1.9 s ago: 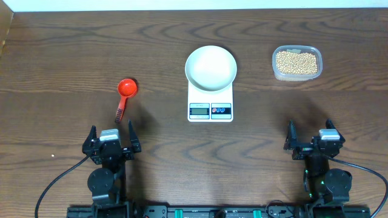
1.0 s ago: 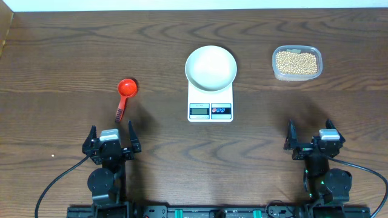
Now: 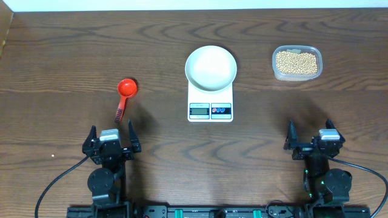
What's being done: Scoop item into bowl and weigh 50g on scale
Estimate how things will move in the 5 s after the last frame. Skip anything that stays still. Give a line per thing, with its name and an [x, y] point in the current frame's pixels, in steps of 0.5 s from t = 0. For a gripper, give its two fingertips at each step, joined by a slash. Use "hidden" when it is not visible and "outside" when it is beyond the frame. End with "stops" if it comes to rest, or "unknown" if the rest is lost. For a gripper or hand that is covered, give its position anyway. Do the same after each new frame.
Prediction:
robot's left gripper: [95, 126]/[128, 121] [95, 126]/[128, 121] [100, 124]/[133, 121] [114, 118]/[144, 118] [111, 108]/[139, 104] [110, 106]/[131, 104] [110, 101]/[136, 99] [95, 74]/[122, 67] [97, 83]/[124, 78] [103, 84]/[124, 81] [113, 88]/[121, 86]

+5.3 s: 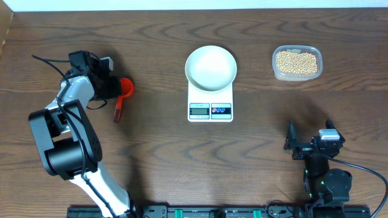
red measuring scoop: [122, 95] [116, 76] [148, 91] [175, 105] [176, 106] [174, 104] [177, 105] [178, 104] [184, 107] [186, 107] [187, 107]
robot's left gripper: [116, 86]/[117, 86] [103, 68]/[104, 67] [144, 97]/[144, 96] [174, 111]/[174, 110] [161, 109]/[161, 108] [163, 110]/[163, 109] [165, 110]/[165, 109] [165, 109]/[165, 108] [175, 113]/[175, 112] stops
robot's right gripper: [290, 122]/[325, 121] [290, 122]/[325, 121] [290, 122]/[325, 121] [288, 122]/[322, 121] [273, 128]/[287, 124] [261, 126]/[267, 124] [219, 114]/[227, 118] [202, 112]/[206, 114] [200, 114]/[202, 115] [200, 116]/[203, 118] [199, 116]/[202, 118]

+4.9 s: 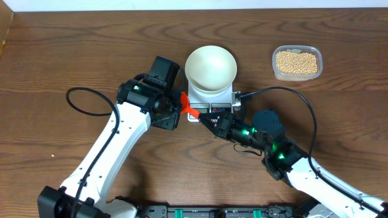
red measuring scoop: [187, 107] [188, 107] [188, 107] [190, 107] [205, 103] [249, 97] [276, 98] [286, 100] [284, 103] stops
robot's left gripper: [176, 113]/[176, 112] [177, 114]/[178, 113] [177, 114]/[178, 113] [174, 125]/[179, 107] [169, 118]/[187, 103] [174, 110]/[180, 108] [188, 117]/[189, 117] [213, 134]/[214, 134] [224, 126]/[225, 127] [221, 115]/[222, 116] [219, 110]/[220, 110]
robot's right gripper: [199, 117]/[202, 118] [199, 117]/[201, 119] [200, 118]/[200, 118] [200, 118]/[200, 118] [217, 113]/[217, 113] [259, 112]/[259, 112] [287, 111]/[287, 111] [294, 112]/[294, 112] [293, 116]/[293, 116] stops

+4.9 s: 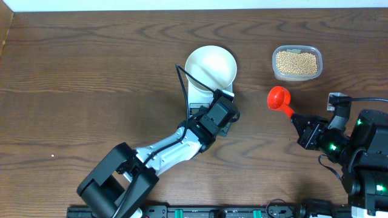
robot's left gripper: [219, 111]/[220, 111] [213, 107]/[214, 107] stops

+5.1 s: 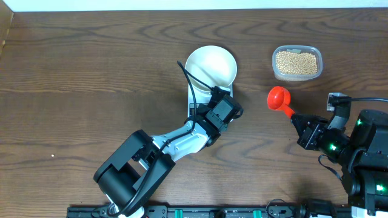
red measuring scoop: [284, 104] [284, 104] [284, 103] [283, 101] [283, 79] [290, 59] [302, 49] [308, 46] [311, 48] stops
robot's left gripper: [214, 108]/[215, 109] [211, 110]/[212, 110] [210, 109]/[211, 110] [200, 119]/[201, 119] [161, 92]/[162, 92] [121, 63]/[122, 62] [131, 44]/[132, 44] [158, 93]/[160, 93] [163, 91]/[176, 99] [157, 88]/[183, 105] [159, 85]/[180, 108]
robot's right gripper: [293, 117]/[293, 117] [293, 117]/[293, 117] [293, 116]/[293, 116] [293, 114]/[293, 114] [289, 95]/[289, 95] [303, 62]/[303, 62] [312, 52]/[312, 52] [319, 54]/[319, 54] stops

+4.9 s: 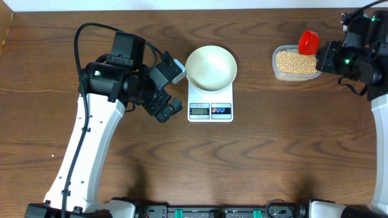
robot's left gripper: [159, 85]/[181, 108] [159, 85]/[180, 108] [160, 84]/[180, 108] [160, 84]/[180, 108] [160, 84]/[180, 107] [160, 83]/[181, 107] [159, 83]/[181, 105] [146, 76]/[176, 100] [155, 93]/[184, 112] [156, 108]/[184, 125] [161, 115]/[187, 135]

